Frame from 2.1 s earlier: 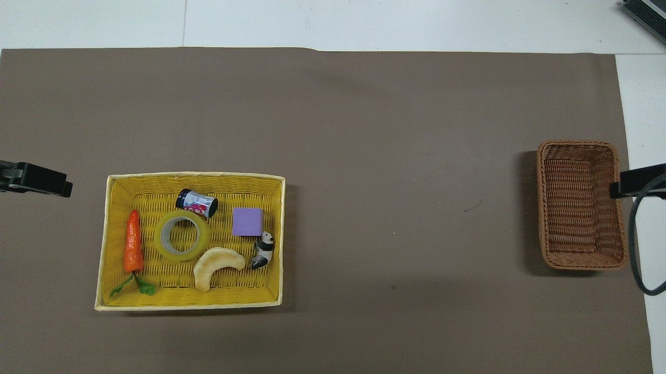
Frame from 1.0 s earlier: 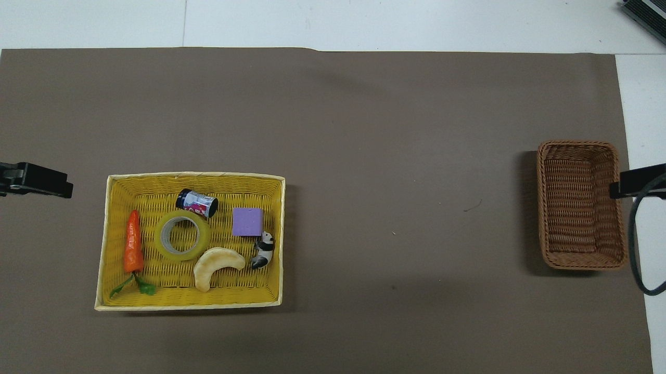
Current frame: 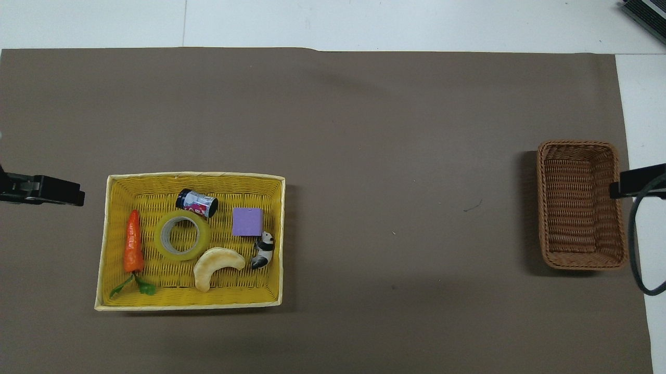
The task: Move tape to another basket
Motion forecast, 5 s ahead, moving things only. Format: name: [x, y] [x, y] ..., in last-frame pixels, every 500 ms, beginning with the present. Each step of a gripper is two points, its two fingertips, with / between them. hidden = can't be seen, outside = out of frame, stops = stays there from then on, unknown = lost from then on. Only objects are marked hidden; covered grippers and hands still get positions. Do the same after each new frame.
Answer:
robot's left gripper: [78, 197]/[18, 196] [83, 198]/[24, 197] [85, 197]/[26, 196] [85, 198]/[26, 196] [84, 200]/[25, 198] [82, 203]/[23, 202] [112, 212]/[59, 211] [149, 219]/[104, 218] [176, 226]/[138, 227] [178, 233]/[154, 233] [159, 226]/[150, 226]
robot's right gripper: outside/[616, 191] outside/[616, 191] outside/[616, 191] outside/[616, 191] outside/[613, 192] [658, 199]/[597, 195] [655, 200]/[594, 196] [654, 200]/[593, 196] [654, 200]/[593, 196] [650, 201]/[590, 197] [631, 202]/[574, 198]

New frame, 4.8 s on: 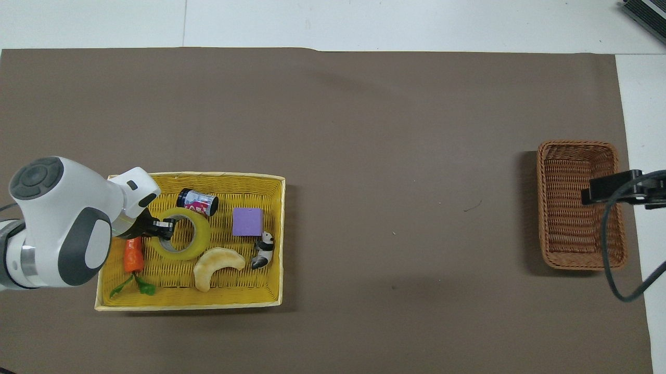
yellow tape roll: [182, 234] [190, 213] [285, 218] [355, 236] [382, 232] [387, 232] [381, 233] [370, 235] [359, 235] [354, 236] [369, 238]
robot's left gripper: [167, 233]/[158, 233] [171, 215]/[161, 216] [268, 220]/[258, 223] [340, 238]/[330, 241] [364, 236]/[353, 240] [369, 236]/[358, 240] [368, 222]/[329, 238] [326, 217]/[277, 230] [325, 216]/[275, 229] [325, 216]/[275, 229] [341, 231]/[291, 240]
robot's right gripper: [646, 201]/[586, 197] [575, 207]/[524, 208] [468, 217]/[423, 221] [419, 223]/[380, 222] [423, 233]/[386, 238] [414, 236]/[389, 240] [396, 237]/[396, 237] [358, 232]/[358, 232] [365, 236]/[365, 236] [365, 237]/[365, 237] [378, 237]/[378, 237]

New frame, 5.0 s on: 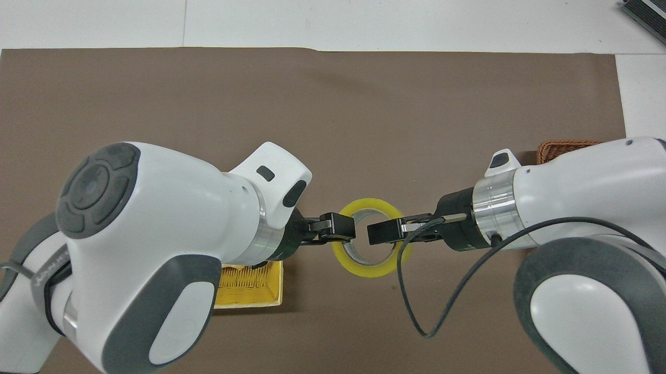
yellow tape roll: [370, 238] [384, 237] [387, 238] [483, 238] [568, 215] [606, 199] [585, 195] [580, 203] stops
robot's left gripper: [344, 233]/[293, 241] [361, 234]/[310, 250] [326, 223]/[276, 238] [186, 188]/[137, 196] [105, 200]/[46, 201] [96, 200]/[37, 202] [100, 204]/[41, 204] [71, 207]/[7, 207] [67, 200]/[4, 195] [59, 201]/outside [58, 201]/outside
robot's right gripper: [381, 238]/[381, 238] [398, 238]/[398, 238] [403, 240]/[403, 240] [521, 235]/[521, 235] [617, 218]/[617, 218] [600, 198]/[600, 198] [584, 199]/[584, 199] [580, 205]/[580, 205] [588, 203]/[575, 201] [611, 184]/[591, 182] [637, 153]/[602, 150]

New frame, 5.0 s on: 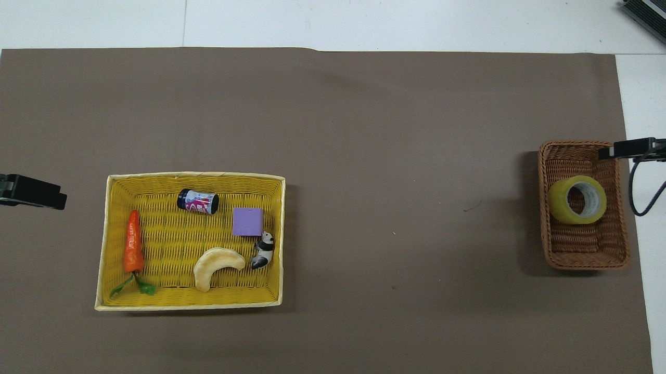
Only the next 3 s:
robot's right gripper: [635, 155]/[602, 152] [632, 151]/[588, 143] [647, 171]/[593, 157] outside/[625, 176] outside/[609, 181] outside/[609, 184] [665, 206]/[604, 197]

